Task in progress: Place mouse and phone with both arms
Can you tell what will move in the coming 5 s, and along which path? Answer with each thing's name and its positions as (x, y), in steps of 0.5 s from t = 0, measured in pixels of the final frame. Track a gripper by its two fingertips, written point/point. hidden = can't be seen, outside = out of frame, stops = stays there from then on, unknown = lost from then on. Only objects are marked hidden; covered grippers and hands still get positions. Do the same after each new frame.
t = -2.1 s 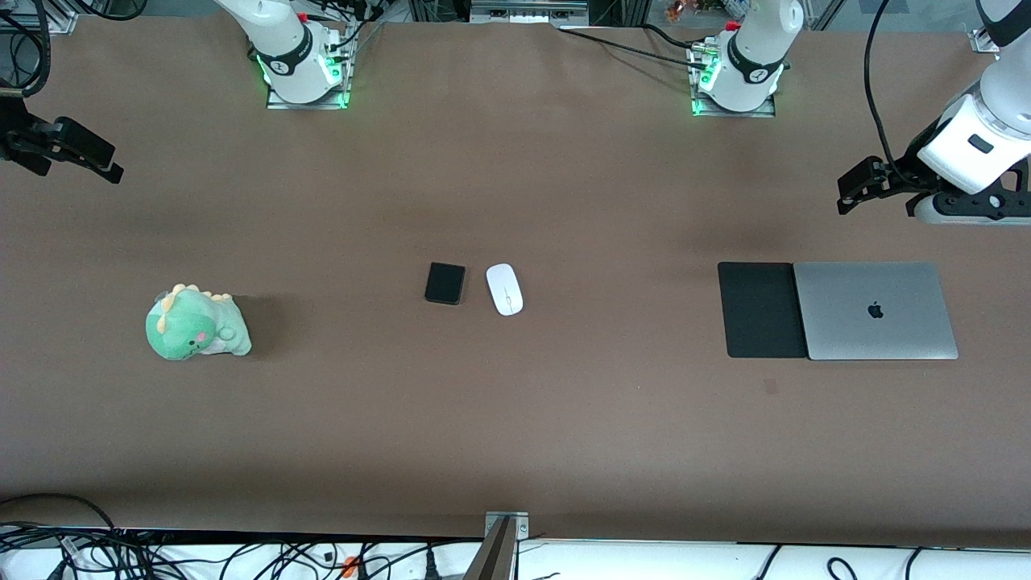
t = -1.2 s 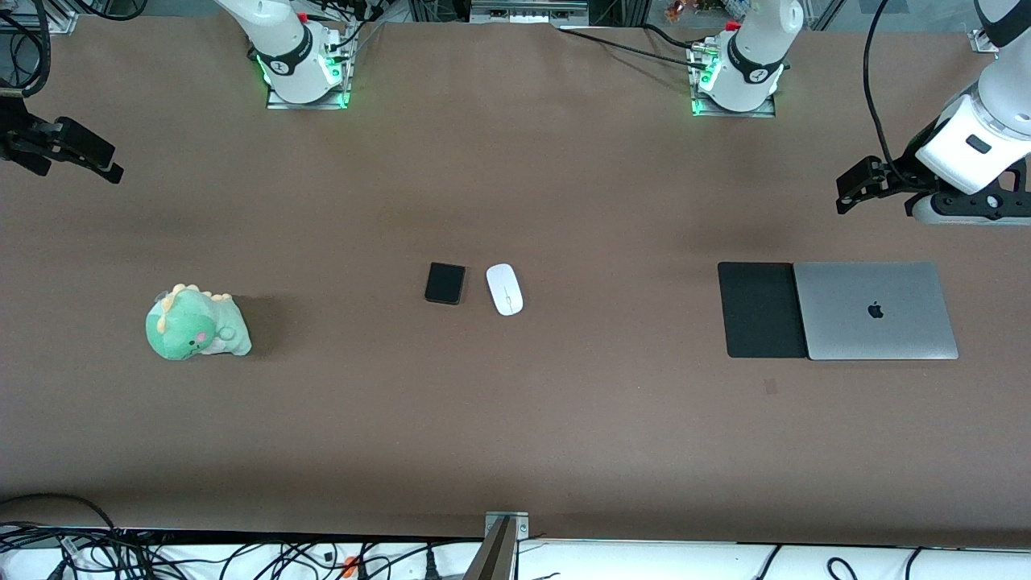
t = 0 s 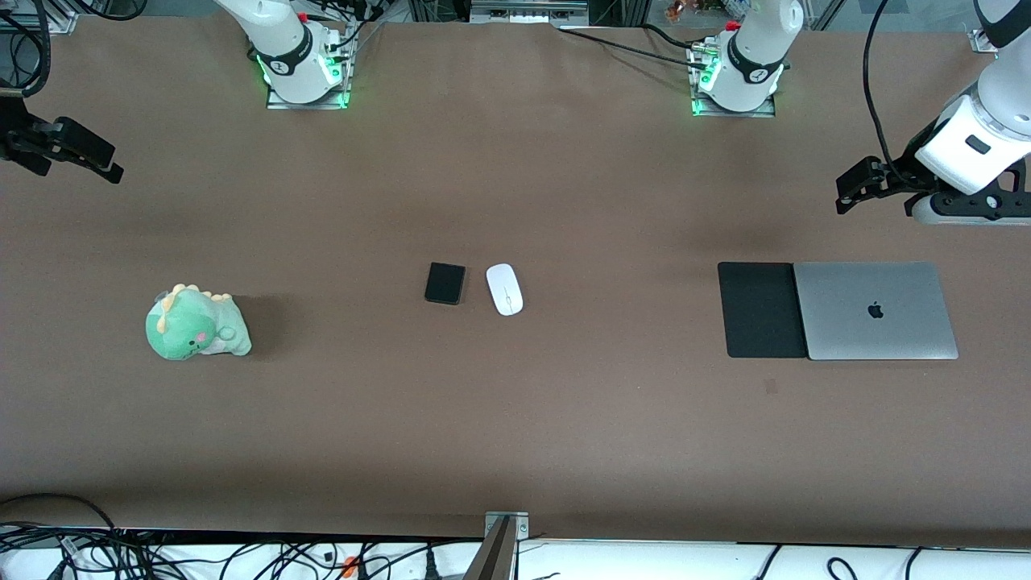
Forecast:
robot's left gripper: (840, 208)/(903, 209) (840, 208)/(903, 209) (840, 208)/(903, 209) (839, 207)/(903, 209) (839, 207)/(903, 209) (839, 207)/(903, 209) (839, 207)/(902, 209) (816, 210)/(877, 210) (648, 237)/(701, 231) (533, 256)/(580, 247) (484, 270)/(525, 258)
robot's right gripper: (51, 170)/(117, 178) (51, 170)/(117, 178) (51, 170)/(117, 178) (51, 170)/(117, 178) (51, 170)/(118, 178) (51, 170)/(118, 178) (51, 170)/(118, 178) (52, 170)/(118, 178) (94, 184)/(159, 188) (135, 199)/(197, 200) (140, 202)/(202, 203)

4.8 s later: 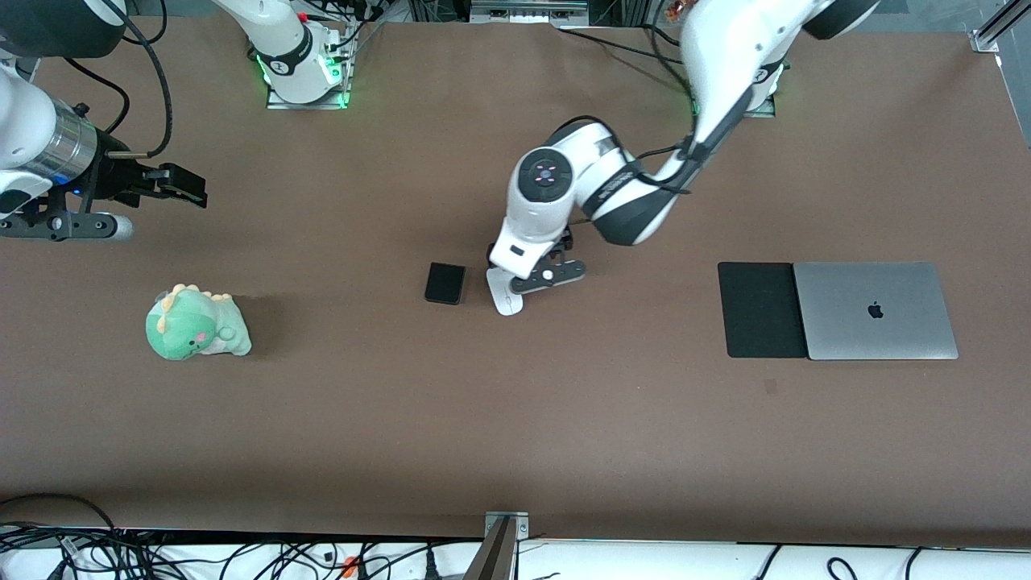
white computer mouse: (504, 288) (504, 288) hidden hidden hidden hidden (711, 312) (744, 307) stops
robot's left gripper: (505, 264)/(549, 253) (478, 284)/(517, 270) (484, 294)/(522, 279) (489, 294)/(514, 285) (518, 323)/(544, 316) (615, 334)/(642, 332) (698, 313)/(725, 316) (736, 302)/(763, 308) (738, 301)/(775, 309) (749, 309)/(792, 318) (790, 292)/(843, 299)
robot's right gripper: (140, 201)/(201, 202) (144, 204)/(205, 205) (190, 221)/(249, 221) (247, 242)/(303, 242) (262, 250)/(316, 254) (324, 269)/(373, 279) (403, 288)/(444, 302) (419, 292)/(460, 301) (423, 282)/(463, 290) (426, 282)/(459, 287) (412, 288)/(446, 293)

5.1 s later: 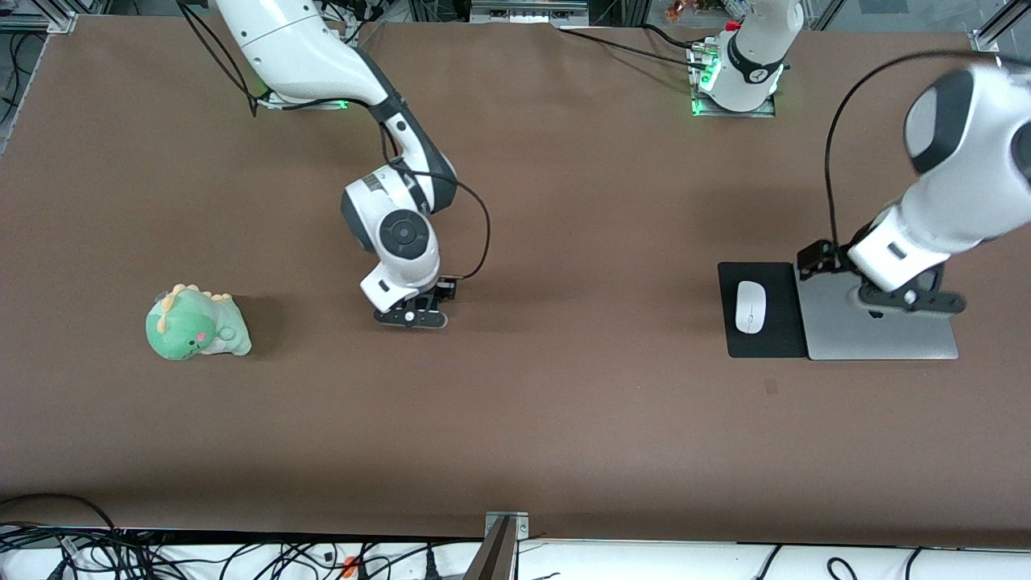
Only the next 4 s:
small black phone: hidden hidden (326, 308) (316, 310) (306, 313) stops
robot's left gripper: (803, 275)/(860, 281) (860, 213)/(930, 208) (911, 212)/(974, 201) (917, 211)/(979, 198) (910, 207)/(972, 195) stops
robot's right gripper: (402, 295)/(437, 298) (352, 311)/(388, 312) (306, 310)/(341, 307) (296, 316)/(330, 311) (283, 317)/(325, 311) (271, 303)/(315, 300) (200, 256)/(249, 255) (113, 192)/(168, 192) (51, 166)/(119, 169)

